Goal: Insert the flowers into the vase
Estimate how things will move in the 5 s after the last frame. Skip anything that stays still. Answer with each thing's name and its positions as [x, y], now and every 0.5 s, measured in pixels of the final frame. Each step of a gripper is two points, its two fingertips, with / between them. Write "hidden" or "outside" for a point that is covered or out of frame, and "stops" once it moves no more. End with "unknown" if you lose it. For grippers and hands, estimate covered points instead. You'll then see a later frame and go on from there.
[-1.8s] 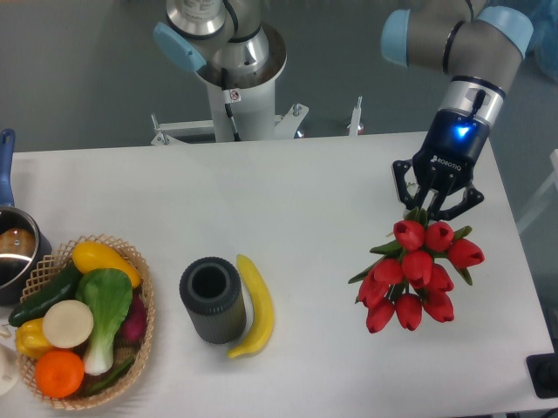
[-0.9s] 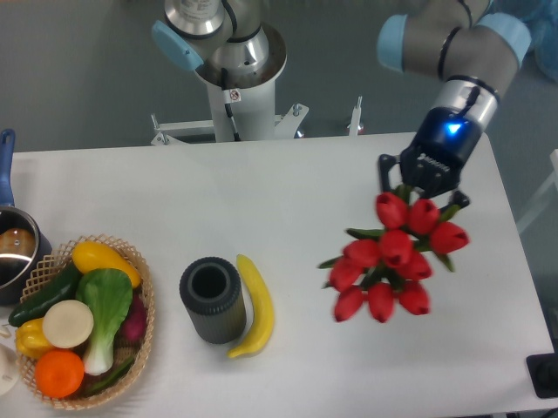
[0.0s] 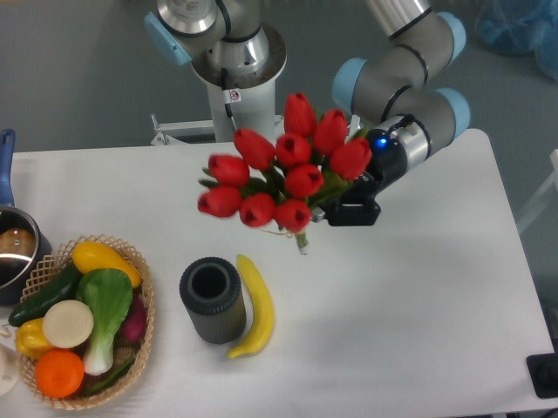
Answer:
red tulip bouquet: [284, 174] [237, 170] [198, 173] [184, 185] [187, 198] [191, 210] [195, 221] [200, 235] [203, 244] [206, 248] [213, 247]
gripper: [293, 224]/[283, 214] [246, 221]/[238, 211] [203, 226]/[196, 216] [192, 237]/[185, 227] [197, 247]/[190, 237] [200, 256]/[192, 246] [202, 262]/[194, 251] [206, 273]/[198, 262] [211, 279]/[202, 269] stops

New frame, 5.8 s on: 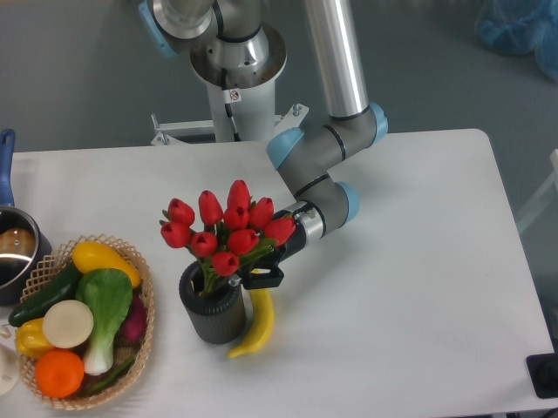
red tulip bouquet: [224, 245] [227, 241] [223, 231] [228, 230] [240, 232] [236, 238] [228, 236] [242, 234] [245, 234] [232, 225] [221, 223]
dark ribbed cylindrical vase: [214, 300] [214, 300] [214, 300] [213, 299] [211, 295] [204, 285] [203, 282] [208, 280] [211, 271] [206, 264] [205, 263]
gripper: [216, 285]/[201, 268] [221, 287]/[202, 265] [226, 288]/[200, 259] [227, 288]/[200, 258] [246, 288]/[213, 254] [242, 288]/[208, 250] [236, 285]/[202, 246] [248, 284]/[213, 247] [257, 280]/[222, 244] [244, 262]/[209, 225] [237, 259]/[204, 220]

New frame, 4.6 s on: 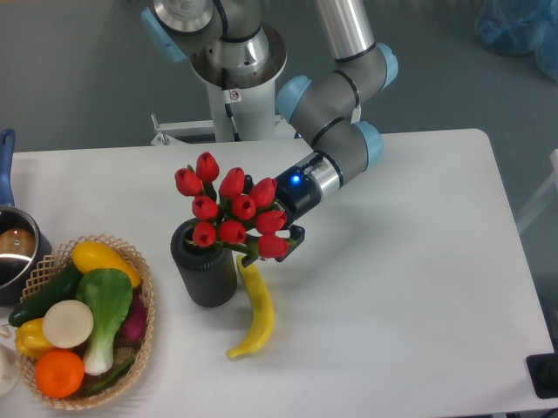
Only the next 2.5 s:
red tulip bouquet: [228, 222] [219, 223] [211, 224] [208, 226] stops
gripper: [242, 262]/[208, 225] [236, 260]/[203, 221] [240, 254]/[204, 213] [243, 253]/[207, 213] [265, 246]/[227, 211] [360, 215]/[312, 193]

